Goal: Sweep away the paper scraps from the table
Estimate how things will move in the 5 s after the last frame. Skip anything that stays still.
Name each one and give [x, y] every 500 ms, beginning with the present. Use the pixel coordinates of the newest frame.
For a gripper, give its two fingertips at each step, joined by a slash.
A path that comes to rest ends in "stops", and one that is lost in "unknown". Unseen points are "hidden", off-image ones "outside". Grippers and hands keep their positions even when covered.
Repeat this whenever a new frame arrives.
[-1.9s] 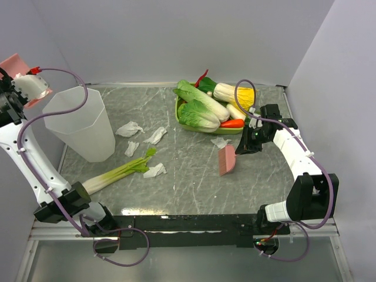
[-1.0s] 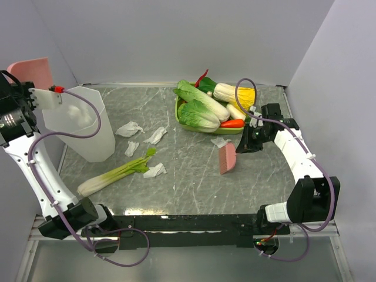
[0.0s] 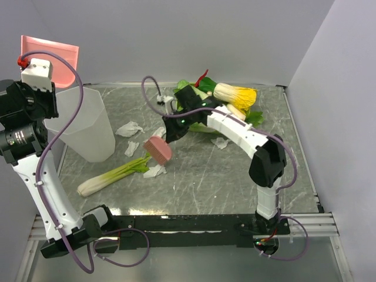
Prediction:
pink dustpan: [49, 63] [62, 55] [72, 54] [78, 56] [86, 57] [105, 71] [140, 110] [153, 153] [159, 179] [165, 178] [168, 178]
pink hand brush: [159, 149] [177, 160] [190, 147] [158, 131] [158, 139] [179, 153] hidden hidden hidden [215, 155] [221, 155]
long white paper scrap: [156, 136] [156, 136] [156, 136] [156, 136] [163, 142] [185, 153] [200, 159] [207, 161] stops
crumpled white paper scrap: [154, 171] [160, 170] [193, 171] [193, 171] [193, 171] [194, 171] [195, 173] stops
thin white paper scrap: [220, 143] [220, 143] [220, 143] [220, 143] [220, 143] hidden [220, 143] hidden hidden [201, 155] [202, 155]
robot's left gripper: [47, 96]/[55, 97] [63, 87]/[70, 88] [71, 85]/[77, 86] [75, 87]/[82, 89] [83, 88]/[89, 90] [94, 88]/[99, 91] [126, 121]/[129, 125] [129, 165]/[130, 170] [137, 179]/[137, 184] [145, 178]/[146, 185] [140, 181]/[142, 189]
robot's right gripper: [167, 141]/[168, 141] [183, 153]/[184, 153] [198, 143]/[198, 143] [171, 128]/[171, 127] [168, 138]/[167, 138] [215, 161]/[215, 160] [228, 153]/[228, 152] [231, 159]/[231, 158] [235, 142]/[236, 141] [227, 157]/[227, 156] [227, 156]/[228, 155]

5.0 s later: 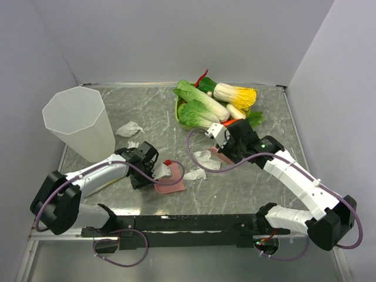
pink dustpan: [168, 179] [166, 177] [170, 175] [181, 170] [177, 170] [177, 168] [181, 165] stops
pink hand brush: [222, 155] [226, 155] [217, 160] [205, 165] [211, 157] [207, 156] [197, 159] [199, 159] [210, 155] [225, 154] [230, 156]
long white paper scrap: [209, 164] [209, 164] [202, 164] [188, 165] [180, 166] [180, 165] [180, 163] [181, 162] [182, 163] stops
crumpled white paper scrap: [195, 175] [195, 175] [193, 175] [183, 173] [173, 173] [173, 172] [177, 169] [178, 168] [179, 169] [180, 169] [180, 172]
thin white paper scrap: [202, 155] [203, 155] [199, 155] [189, 157] [191, 161] [189, 160] [185, 156] [182, 155] stops
robot's left gripper: [140, 181]/[141, 188] [137, 178]/[137, 183] [140, 175]/[140, 180] [157, 169]/[158, 173] [149, 171]/[150, 176] [140, 173]/[141, 178] [150, 168]/[151, 173] [153, 169]/[155, 175] [153, 168]/[157, 176] [157, 171]/[159, 175] [153, 173]/[155, 177]
robot's right gripper: [228, 155]/[229, 154] [232, 152]/[233, 151] [223, 159]/[224, 158] [209, 158]/[210, 158] [220, 154]/[221, 154] [223, 149]/[224, 148] [200, 154]/[201, 153] [208, 153]/[208, 153] [219, 151]/[219, 151] [235, 152]/[235, 151] [240, 154]/[240, 154]

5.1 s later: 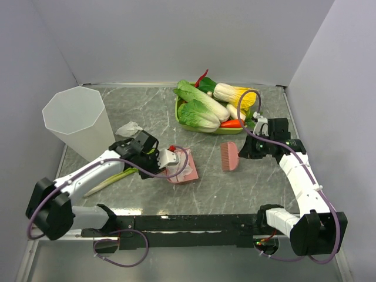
pink dustpan: [180, 166] [184, 148] [177, 118] [139, 93] [89, 83] [55, 89] [45, 98] [38, 92] [29, 73] [32, 66] [43, 67]
pink hand brush: [231, 156] [229, 157] [227, 155] [221, 150] [214, 151] [213, 151] [214, 150] [199, 150] [167, 134] [156, 131] [157, 139]
large white paper scrap: [129, 129] [129, 129] hidden [129, 129] [129, 129] [129, 129] [129, 129] [129, 129] [129, 129] [134, 134] [140, 142]
long white paper scrap: [182, 166] [186, 148] [178, 118] [141, 94] [92, 83] [54, 84] [49, 95] hidden hidden hidden hidden
crumpled white paper scrap: [180, 172] [184, 155] [178, 126] [143, 101] [97, 90] [63, 91] hidden hidden hidden hidden hidden
thin white paper scrap: [182, 157] [185, 139] [176, 108] [136, 82] [86, 71] [52, 76] hidden hidden hidden hidden hidden
robot's left gripper: [153, 172]/[154, 177] [157, 156]/[158, 162] [152, 132]/[154, 137] [110, 113]/[114, 117] [71, 110]/[77, 113] [31, 117]/[38, 120] [8, 112]/[12, 118] [5, 102]/[8, 109] outside/[5, 107] [31, 105]/[40, 106] [39, 105]/[48, 107]
robot's right gripper: [240, 154]/[240, 154] [238, 155]/[239, 155] [236, 150]/[236, 150] [229, 147]/[229, 147] [222, 145]/[223, 145] [221, 145]/[222, 145] [222, 144]/[223, 144] [209, 147]/[210, 147] [177, 127]/[177, 126] [148, 121]/[148, 120] [149, 137]/[148, 136]

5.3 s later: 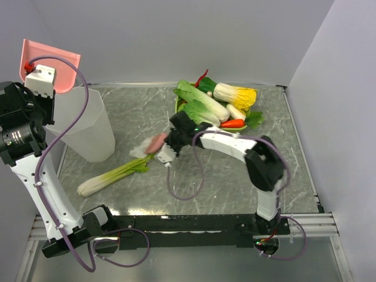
pink dustpan: [49, 67] [57, 64] [63, 62] [64, 59] [84, 62] [128, 103] [154, 147] [161, 173] [164, 173] stops
pink hand brush: [157, 143] [192, 156] [148, 134] [154, 140] [190, 157] [196, 166] [210, 167] [227, 162] [228, 161] [207, 152] [201, 149]
large white paper scrap: [144, 146] [186, 167] [188, 166] [188, 166] [193, 169] [193, 169] [201, 167] [214, 165] [220, 166] [222, 165] [222, 164]
small white paper scrap: [137, 153] [157, 149] [157, 149] [158, 150] [183, 163] [184, 162] stops
robot's left gripper: [42, 104]/[50, 106] [49, 101]/[57, 103] [55, 98]/[62, 100] [55, 96]/[63, 98] [73, 92]/[80, 95] [122, 110]/[126, 115] [124, 159]/[126, 164] [136, 179]/[136, 184] [139, 176]/[140, 181] [141, 174]/[143, 181] [142, 177]/[143, 181]
robot's right gripper: [165, 142]/[165, 141] [202, 154]/[201, 153] [162, 133]/[162, 132] [164, 139]/[164, 138] [204, 159]/[204, 159] [215, 173]/[216, 172] [216, 165]/[216, 165] [239, 162]/[239, 161] [239, 163]/[239, 162] [214, 150]/[215, 149] [209, 148]/[209, 148]

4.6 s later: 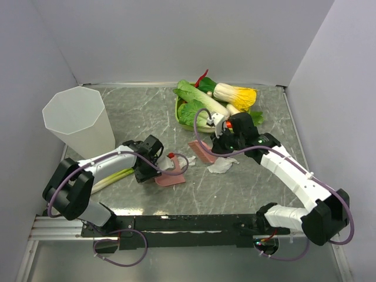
pink dustpan: [168, 172] [167, 173] [167, 168] [163, 167] [157, 170] [161, 168] [165, 165] [172, 169] [182, 175] [185, 174] [182, 174]
pink hand brush: [203, 151] [201, 148] [187, 152] [194, 146] [199, 145] [183, 152] [199, 147] [231, 149] [216, 150] [207, 146] [220, 153]
large white paper scrap: [222, 164] [222, 164] [222, 164] [222, 164] [222, 164] [222, 164] [222, 164] [218, 165] [202, 168] [193, 173] [188, 174]
small white paper scrap: [187, 162] [187, 162] [181, 162] [181, 162] [180, 163] [170, 167] [168, 168] [175, 172] [184, 178] [182, 179] [178, 180]
robot's left gripper: [142, 175]/[143, 182] [141, 178]/[142, 181] [140, 171]/[141, 175] [139, 167]/[140, 171] [129, 171]/[130, 175] [133, 171]/[134, 175] [139, 167]/[140, 171] [147, 168]/[147, 172] [159, 172]/[159, 176] [161, 173]/[161, 177] [154, 173]/[155, 178]
robot's right gripper: [212, 150]/[213, 149] [208, 148]/[209, 147] [197, 150]/[198, 149] [198, 144]/[198, 144] [209, 144]/[209, 144] [190, 154]/[191, 154] [204, 147]/[205, 146] [247, 152]/[248, 152] [214, 145]/[215, 145] [213, 146]/[214, 146] [232, 151]/[233, 151]

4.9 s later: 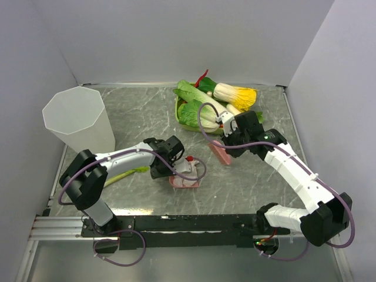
pink dustpan: [183, 174] [179, 176] [182, 174] [183, 173] [188, 171] [194, 163] [191, 154] [173, 130] [135, 105] [88, 88] [44, 86]
pink hand brush: [221, 152] [217, 159] [197, 161] [205, 153] [216, 151] [225, 153] [222, 155] [217, 157] [214, 157] [210, 155] [208, 155]
large white paper scrap: [189, 173] [185, 175] [183, 175] [186, 174] [191, 171] [195, 163] [192, 156] [172, 133] [132, 110] [94, 94] [51, 89]
small white paper scrap: [179, 179] [175, 181] [177, 179] [178, 179] [183, 177] [188, 170] [186, 163] [167, 139] [128, 115] hidden hidden
robot's left gripper: [157, 173]/[157, 177] [150, 175]/[151, 179] [156, 174]/[156, 178] [160, 174]/[160, 179] [165, 171]/[165, 175] [172, 157]/[172, 162] [165, 160]/[165, 165] [147, 145]/[149, 150] [112, 131]/[116, 134] [69, 116]/[75, 118] [18, 120]/[25, 123]
robot's right gripper: [227, 151]/[228, 150] [232, 155]/[233, 154] [205, 155]/[206, 154] [211, 150]/[212, 150] [232, 150]/[232, 150] [234, 153]/[235, 152] [233, 152]/[233, 152] [227, 153]/[228, 153] [224, 152]/[224, 152] [220, 148]/[220, 148] [218, 149]/[219, 149]

